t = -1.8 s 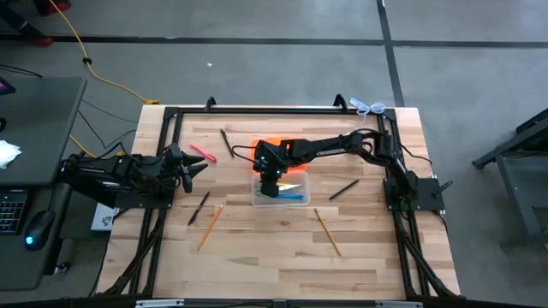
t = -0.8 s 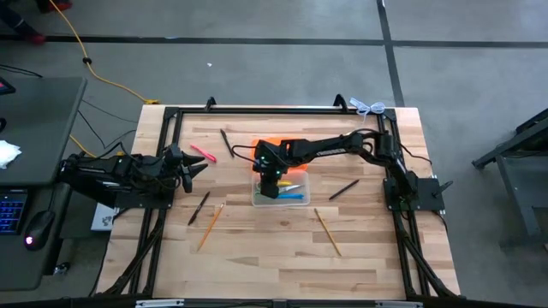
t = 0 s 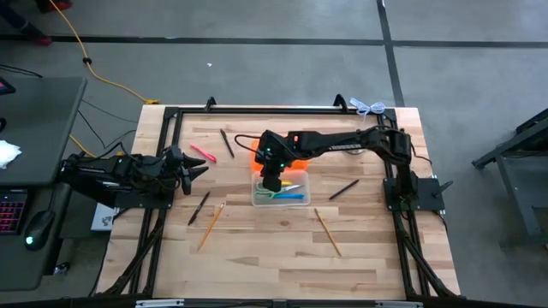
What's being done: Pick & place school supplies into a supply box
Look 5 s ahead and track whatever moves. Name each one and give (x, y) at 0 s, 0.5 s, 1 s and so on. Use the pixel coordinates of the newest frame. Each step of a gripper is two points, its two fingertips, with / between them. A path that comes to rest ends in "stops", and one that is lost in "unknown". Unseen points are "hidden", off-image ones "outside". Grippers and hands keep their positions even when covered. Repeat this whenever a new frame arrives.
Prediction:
robot's right gripper: (260, 176)/(261, 174) (265, 170)/(265, 169) (280, 173)/(280, 172) (299, 180)/(299, 178) (321, 178)/(321, 176) (336, 178)/(336, 177) (343, 184)/(343, 183) (348, 189)/(347, 188) (342, 191)/(342, 190) stops

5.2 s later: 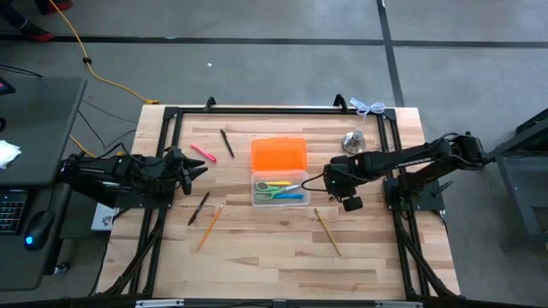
robot's right gripper: (337, 192)/(336, 187) (339, 192)/(336, 186) (340, 193)/(338, 186) (341, 196)/(339, 190) (341, 197)/(339, 190) (340, 196)/(338, 190) (339, 195)/(338, 192) (340, 192)/(339, 192) (343, 190)/(343, 190) (335, 183)/(335, 183) (315, 166)/(315, 166)

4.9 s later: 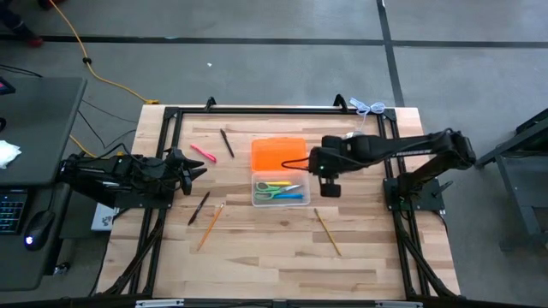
black pen: hidden hidden (305, 161) (290, 162) (281, 169) (275, 175) (275, 178) (276, 182) (277, 186) hidden hidden
robot's right gripper: (319, 170)/(319, 170) (304, 160)/(304, 160) (298, 160)/(298, 160) (281, 162)/(281, 161) (273, 167)/(273, 167) (269, 175)/(269, 174) (268, 183)/(268, 182) (269, 183)/(269, 182) (273, 186)/(273, 185) (279, 186)/(279, 186) (280, 189)/(280, 189)

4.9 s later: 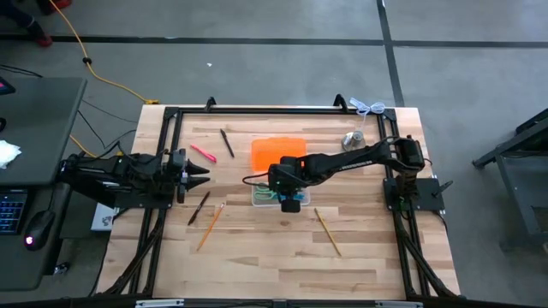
robot's right gripper: (280, 189)/(280, 189) (281, 193)/(281, 192) (280, 194)/(280, 193) (279, 195)/(279, 193) (275, 192)/(275, 189) (276, 185)/(276, 181) (293, 186)/(294, 183) (292, 192)/(293, 188) (295, 180)/(297, 176) (308, 186)/(310, 182) (316, 205)/(319, 202)

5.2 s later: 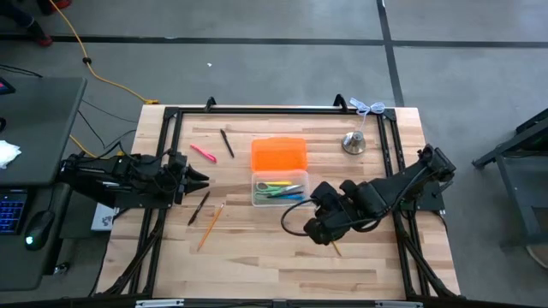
robot's right gripper: (319, 211)/(322, 207) (320, 222)/(323, 219) (318, 232)/(321, 230) (323, 229)/(326, 227) (327, 236)/(330, 234) (327, 236)/(330, 233) (325, 232)/(327, 229) (325, 233)/(328, 230) (325, 232)/(326, 231) (327, 232)/(327, 232) (332, 228)/(332, 228)

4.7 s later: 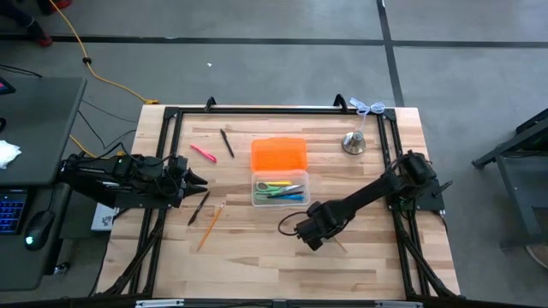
yellow pencil: (330, 229) (327, 220) (324, 211) (319, 202) (309, 191) (298, 181) (294, 173) (292, 175) (287, 177) (282, 178) hidden
robot's right gripper: (328, 230)/(328, 230) (334, 225)/(334, 225) (328, 208)/(328, 208) (318, 201)/(318, 201) (307, 192)/(307, 192) (293, 180)/(293, 180) (287, 168)/(287, 168) (286, 170)/(286, 170) (281, 176)/(281, 176) (279, 178)/(279, 178) (277, 181)/(277, 181)

